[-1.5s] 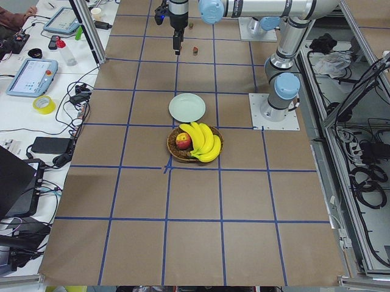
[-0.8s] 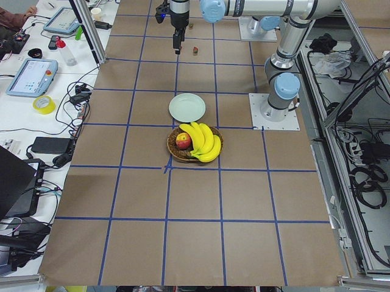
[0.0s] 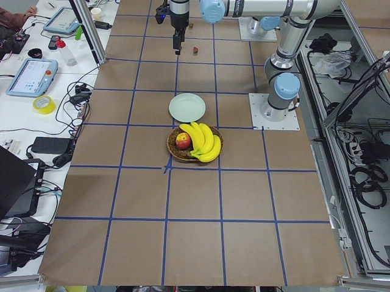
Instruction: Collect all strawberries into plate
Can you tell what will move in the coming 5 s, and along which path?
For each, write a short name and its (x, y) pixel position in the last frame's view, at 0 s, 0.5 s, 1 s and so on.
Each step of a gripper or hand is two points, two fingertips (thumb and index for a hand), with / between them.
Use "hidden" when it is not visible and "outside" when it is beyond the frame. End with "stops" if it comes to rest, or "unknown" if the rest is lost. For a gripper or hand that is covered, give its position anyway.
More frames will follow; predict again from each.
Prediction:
small red strawberry: (196, 50) (196, 50) (196, 50) (196, 50) (196, 50) (196, 50) (195, 50) (194, 53) (193, 61) (191, 72) (185, 74)
robot's right gripper: outside outside (192, 10)/(194, 2) (194, 40)/(197, 32) (197, 52)/(200, 44) (196, 55)/(198, 48) (196, 55)/(197, 50) (192, 54)/(194, 51) (194, 66)/(196, 63) (191, 74)/(194, 70) (183, 64)/(187, 56)

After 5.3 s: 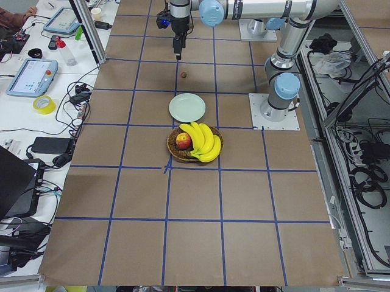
robot's right gripper: (176, 53)/(181, 46) (176, 47)/(180, 39) (179, 50)/(182, 44) (179, 51)/(181, 46) (178, 49)/(179, 46) (178, 51)/(180, 49) (188, 66)/(190, 64) (190, 69)/(192, 65) (185, 59)/(188, 51) (180, 35)/(183, 27) (185, 27)/(187, 20)

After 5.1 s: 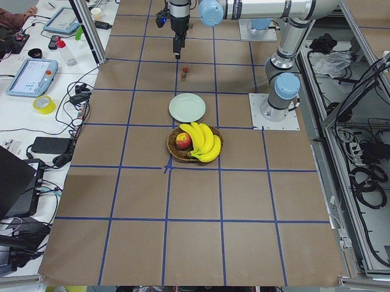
small red strawberry: (191, 25) (191, 25) (191, 25) (191, 25) (191, 25) (191, 32) (192, 45) (194, 58) (196, 67) (198, 70) (199, 73)
robot's right gripper: (187, 27)/(189, 19) (190, 30)/(192, 23) (190, 30)/(191, 24) (190, 29)/(192, 23) (191, 28)/(191, 25) (188, 28)/(188, 25) (187, 42)/(187, 39) (192, 61)/(193, 59) (197, 73)/(197, 70) (196, 73)/(197, 67) (192, 55)/(194, 49)

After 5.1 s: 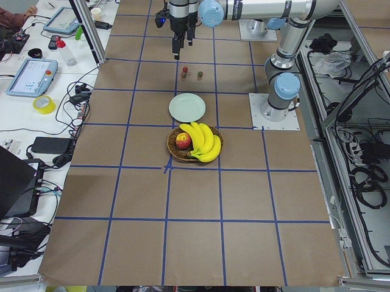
human hand: (35, 9)/(36, 12) (27, 12)/(29, 16) (19, 16)/(21, 20) (13, 19)/(16, 24) outside outside outside outside outside outside outside
robot's left gripper: (177, 60)/(181, 49) (177, 60)/(181, 49) (177, 54)/(180, 43) (180, 50)/(183, 38) stops
robot's right gripper: (191, 47)/(193, 40) (185, 14)/(188, 6) outside outside outside outside outside outside outside outside outside

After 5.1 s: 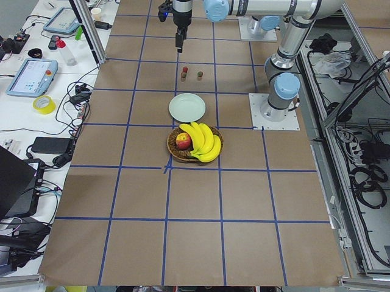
human hand: outside outside outside outside (16, 26)/(18, 29) (11, 24)/(13, 26) (6, 23)/(9, 24) stops
robot's left gripper: (180, 53)/(184, 41) (180, 53)/(184, 41) (180, 53)/(183, 41) (180, 53)/(183, 41) (174, 66)/(178, 54) (175, 67)/(178, 54) (178, 74)/(180, 61) (180, 79)/(182, 67) (183, 81)/(184, 72) (178, 77)/(179, 72) (166, 82)/(167, 78)

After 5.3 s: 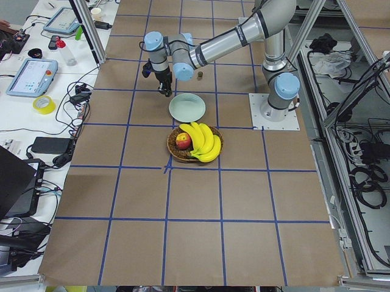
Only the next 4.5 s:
small red strawberry: (168, 94) (173, 99) (178, 105) (184, 110) stops
small red strawberry: hidden hidden hidden hidden (185, 69) (185, 69) (185, 69) (185, 69) (178, 70) (174, 71)
robot's left gripper: (169, 98)/(171, 94) (182, 112)/(183, 107) (181, 112)/(184, 103) (172, 94)/(179, 84) (172, 75)/(177, 64) (177, 71)/(181, 61) (180, 75)/(185, 65) (182, 74)/(184, 69) (179, 71)/(180, 67) (168, 83)/(169, 79)

